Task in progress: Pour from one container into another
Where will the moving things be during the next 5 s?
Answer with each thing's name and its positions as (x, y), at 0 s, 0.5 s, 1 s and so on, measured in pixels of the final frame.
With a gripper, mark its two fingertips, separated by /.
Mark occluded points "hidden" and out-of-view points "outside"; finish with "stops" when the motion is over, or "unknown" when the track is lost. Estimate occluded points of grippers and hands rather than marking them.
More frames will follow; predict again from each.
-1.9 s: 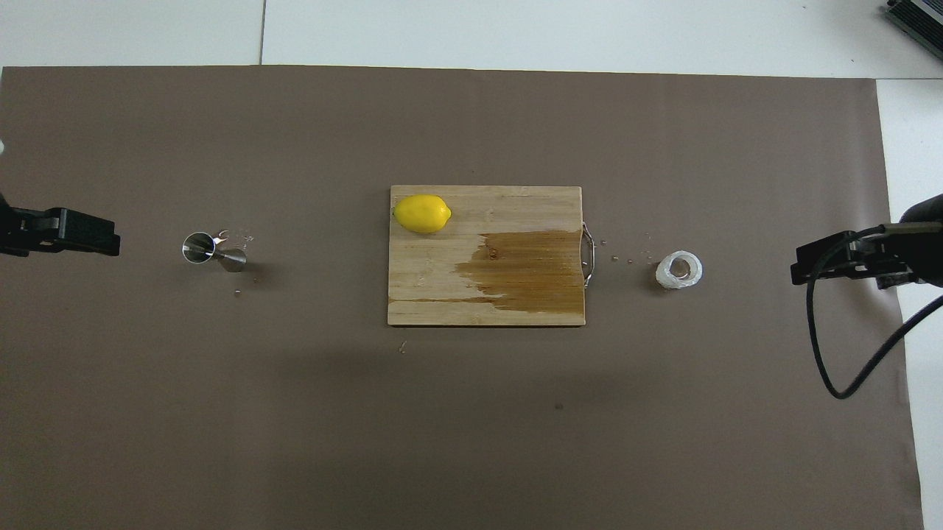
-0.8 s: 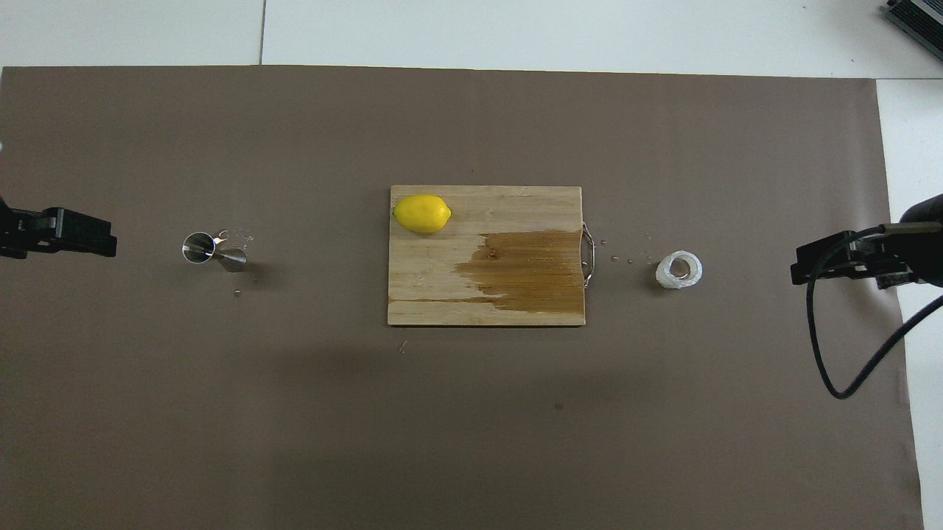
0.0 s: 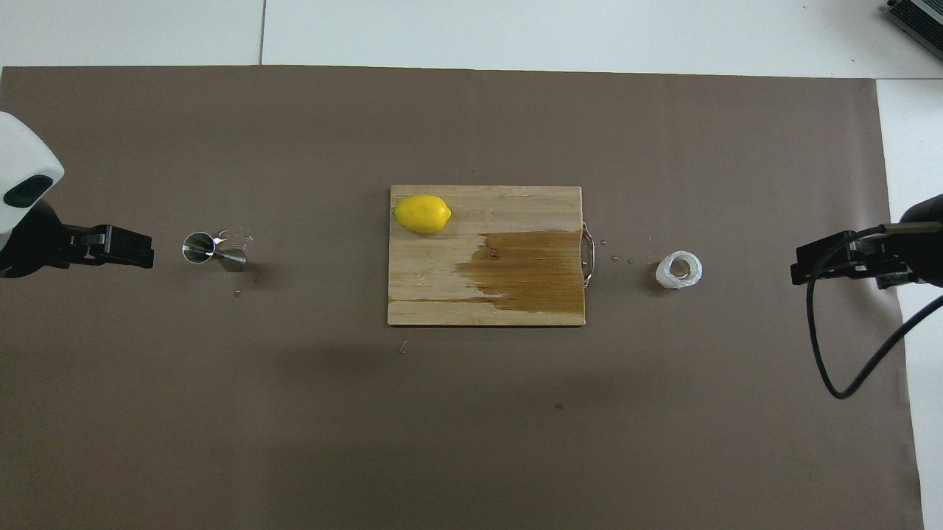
robot's left gripper: (144, 257)/(65, 258) (149, 271)/(75, 278) (187, 287)/(134, 327) (194, 275)/(159, 329) (167, 221)/(158, 282) (178, 226)/(178, 285) (182, 225)/(185, 282) (186, 221)/(191, 276) (196, 224)/(201, 279) stops

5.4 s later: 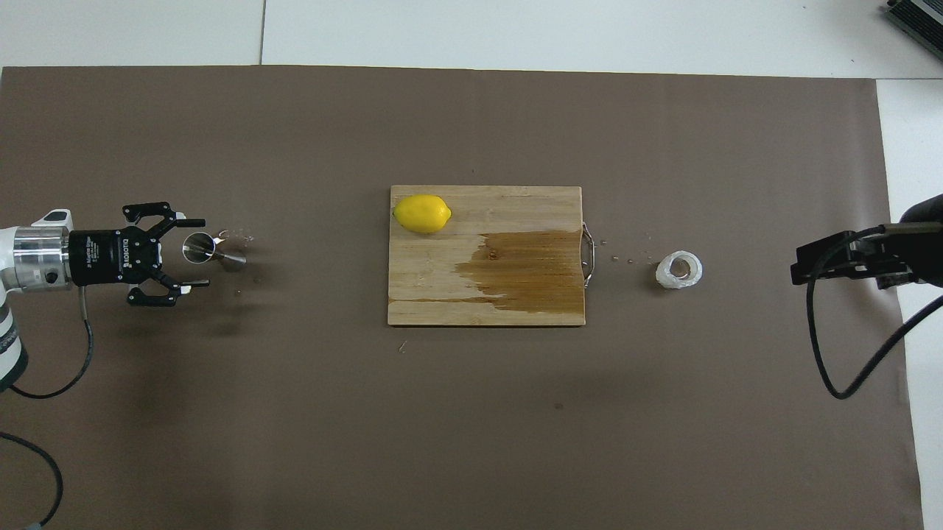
steel jigger: (214, 252) (214, 252) (214, 252) (214, 252) (214, 254) (214, 255) (216, 255) (258, 246) (328, 233) (403, 228) (468, 226)
robot's left gripper: (202, 224)/(206, 279) (202, 224)/(207, 279) (205, 227)/(209, 276) (207, 229)/(210, 274) (210, 234)/(213, 269) (212, 237)/(214, 266) (219, 237)/(221, 266) (258, 228)/(259, 257) (336, 210)/(337, 240) (420, 198)/(426, 229) (469, 200)/(482, 228)

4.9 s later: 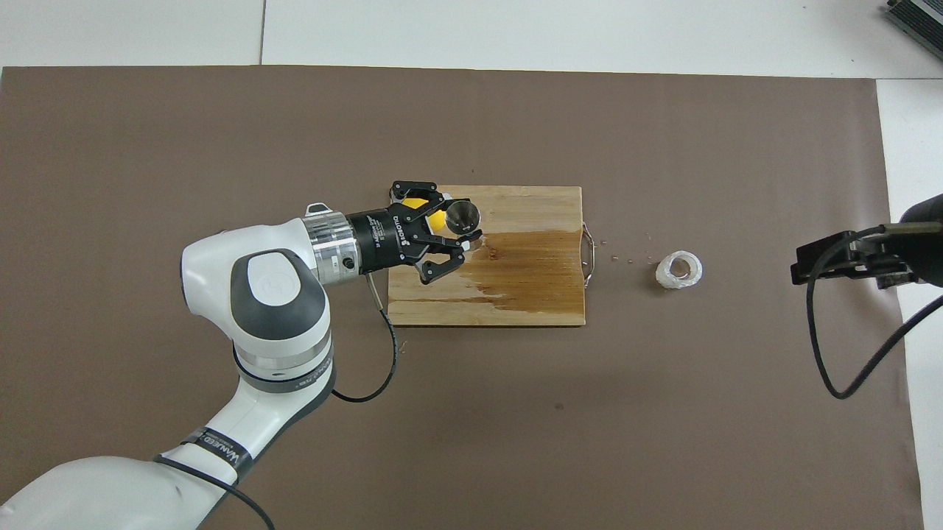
steel jigger: (466, 225) (477, 228) (505, 231) (512, 238) (516, 243) (520, 250) stops
robot's left gripper: (466, 200)/(477, 229) (484, 204)/(500, 229) (507, 210)/(524, 234) (515, 220)/(532, 244) (519, 225)/(535, 247) (523, 228)/(541, 255) (513, 219)/(543, 266) (517, 188)/(548, 241) (491, 154)/(513, 219) (455, 198)/(442, 263) (402, 234)/(364, 288)
robot's right gripper: (879, 278)/(799, 274) (879, 278)/(799, 274) (879, 278)/(799, 274) (879, 278)/(799, 274) (879, 278)/(799, 274) (879, 278)/(799, 274) (872, 283)/(791, 280) (910, 287)/(830, 300) (930, 251)/(888, 307) (824, 242)/(813, 301) (744, 233)/(738, 285)

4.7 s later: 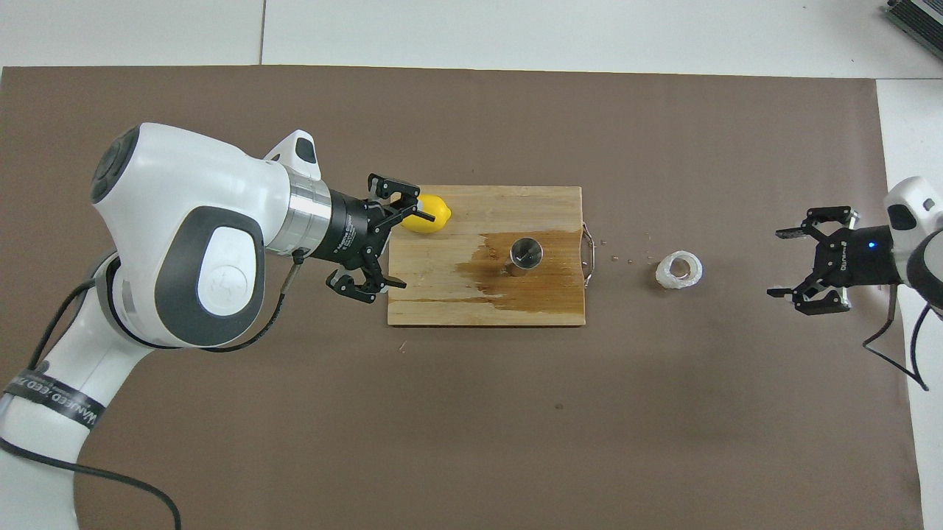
small translucent white cup: (679, 271) (679, 271) (679, 271) (679, 271) (678, 269) (663, 260) (634, 247) (561, 258) stops
robot's left gripper: (431, 215)/(406, 277) (388, 247)/(341, 297) (305, 263)/(234, 280) (166, 253)/(89, 257) (128, 253)/(49, 257) (133, 266)/(53, 269) (136, 264)/(54, 271) (142, 273)/(61, 273) (134, 274)/(52, 275) (126, 271)/(45, 274) (117, 253)/(35, 257)
robot's right gripper: (787, 235)/(779, 290) (719, 236)/(714, 287) (683, 248)/(682, 296) (670, 250)/(671, 299) (664, 255)/(664, 284) (644, 246)/(642, 272) (610, 243)/(600, 268) (571, 253)/(559, 279) (576, 248)/(562, 275) stops

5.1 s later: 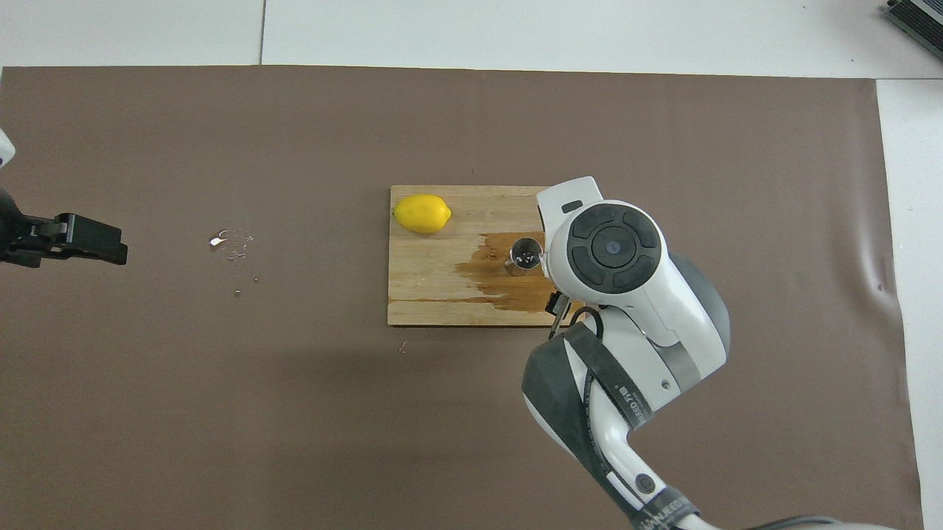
small translucent white cup: (557, 258) hidden hidden hidden (548, 246) (587, 228) (644, 228) (672, 259) (681, 272) stops
robot's right gripper: (581, 252)/(566, 281) (580, 251)/(566, 279) (577, 247)/(562, 276) (573, 244)/(558, 272) (570, 237)/(556, 266) (588, 219)/(581, 249) (651, 222)/(648, 252) (667, 249)/(666, 277) (670, 254)/(669, 288) (684, 235)/(679, 287) (724, 249)/(705, 299)

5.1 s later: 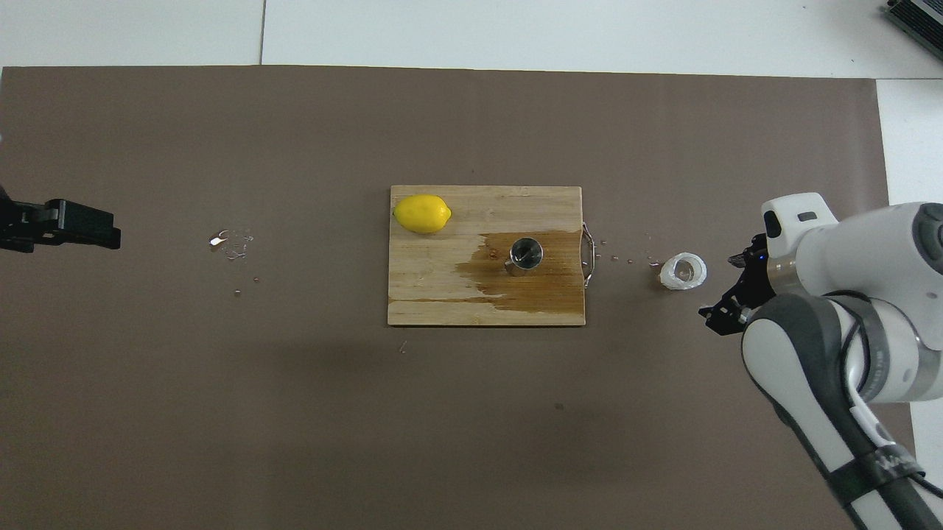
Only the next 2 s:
robot's right gripper: (731, 259)/(706, 307) (748, 302)/(690, 321) (866, 302)/(783, 298) (942, 297)/(862, 286) (938, 295)/(858, 286)

